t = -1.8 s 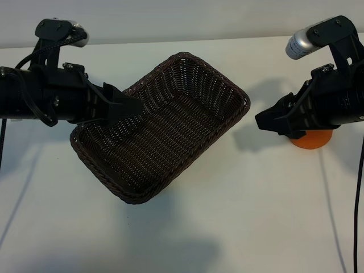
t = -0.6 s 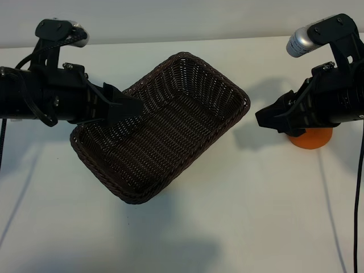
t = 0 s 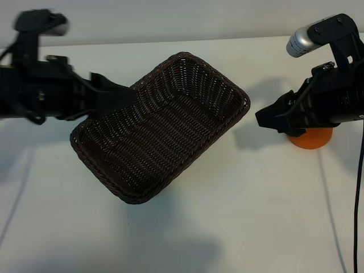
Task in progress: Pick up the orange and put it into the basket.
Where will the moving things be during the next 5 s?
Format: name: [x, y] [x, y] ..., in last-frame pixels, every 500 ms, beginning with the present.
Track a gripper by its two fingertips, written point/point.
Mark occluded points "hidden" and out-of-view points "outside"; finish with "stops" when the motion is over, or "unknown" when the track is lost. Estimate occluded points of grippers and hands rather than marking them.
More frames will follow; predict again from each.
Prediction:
left gripper: [136, 93]/[135, 101] [49, 104]/[48, 120] [67, 108]/[67, 128] [96, 115]/[94, 136] [99, 113]/[98, 134] [82, 114]/[82, 137] [69, 124]/[68, 150] [74, 119]/[72, 145] [90, 120]/[86, 147] [102, 125]/[97, 152] [110, 129]/[103, 156]

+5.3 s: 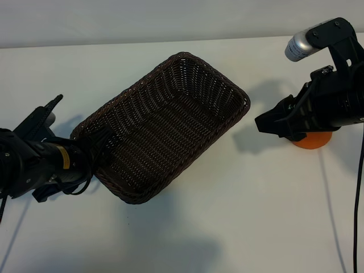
dark brown wicker basket: [160, 128] [161, 129] [164, 131] [161, 125] [165, 119] [169, 114] [160, 114] [155, 120] [153, 114] [154, 105] [158, 107]
left gripper: [113, 131]/[105, 158] [117, 132]/[107, 159] [116, 131]/[106, 154] [110, 126]/[102, 147] [110, 114]/[102, 133] [105, 96]/[100, 116] [84, 90]/[88, 116] [85, 95]/[88, 119] [87, 87]/[89, 110] [91, 77]/[93, 99] [99, 80]/[98, 103]
right gripper: [258, 128]/[256, 119] [258, 129]/[256, 121] [258, 129]/[256, 121] [258, 131]/[256, 123] [257, 133]/[255, 124] [252, 133]/[251, 124] [249, 131]/[247, 122] [253, 131]/[251, 122] [255, 131]/[253, 123] stops

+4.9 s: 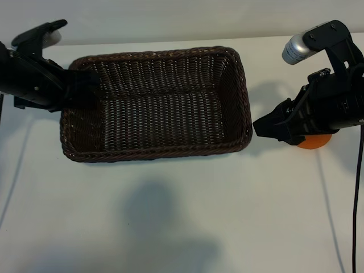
dark brown wicker basket: [156, 105] [167, 116] [168, 122] [170, 129] stops
left gripper: [97, 78]/[96, 101] [113, 88]/[108, 109] [117, 93]/[110, 115] [114, 94]/[114, 120] [116, 92]/[120, 117] [106, 86]/[111, 109] [95, 78]/[100, 99] [87, 74]/[92, 95] [85, 78]/[92, 100] outside outside

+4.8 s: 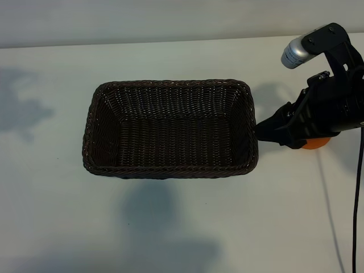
right gripper: [257, 136]/[255, 127] [257, 136]/[255, 128] [258, 134]/[256, 126] [267, 120]/[266, 110] [293, 101]/[298, 84] [318, 83]/[329, 59] [300, 90]/[306, 72] [287, 96]/[295, 81] [278, 107]/[286, 92] [274, 113]/[283, 98] [276, 115]/[291, 100]

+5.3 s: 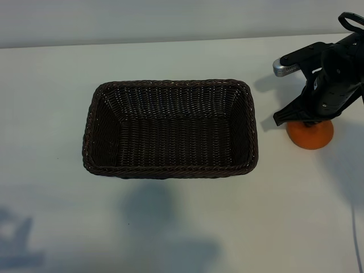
orange: [310, 128] [318, 108] [298, 97] [268, 97] [230, 111] [206, 126] [193, 133] [189, 134] [187, 137] [187, 146] [187, 146]
right gripper: [276, 120]/[296, 103] [286, 100]/[307, 84] [273, 95]/[295, 73] [247, 104]/[269, 75] [211, 126]/[230, 92] [189, 144]/[205, 108] [178, 149]/[193, 114] [173, 149]/[188, 114] [172, 148]/[184, 116] [175, 134]/[178, 112] [207, 79]/[214, 58]

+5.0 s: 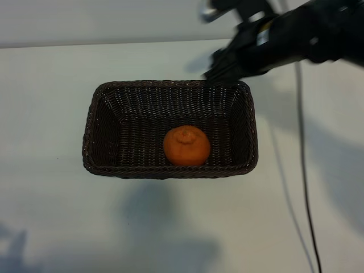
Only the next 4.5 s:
right gripper: [207, 79]/[214, 58] [294, 46]/[306, 28] outside outside outside outside outside outside outside outside

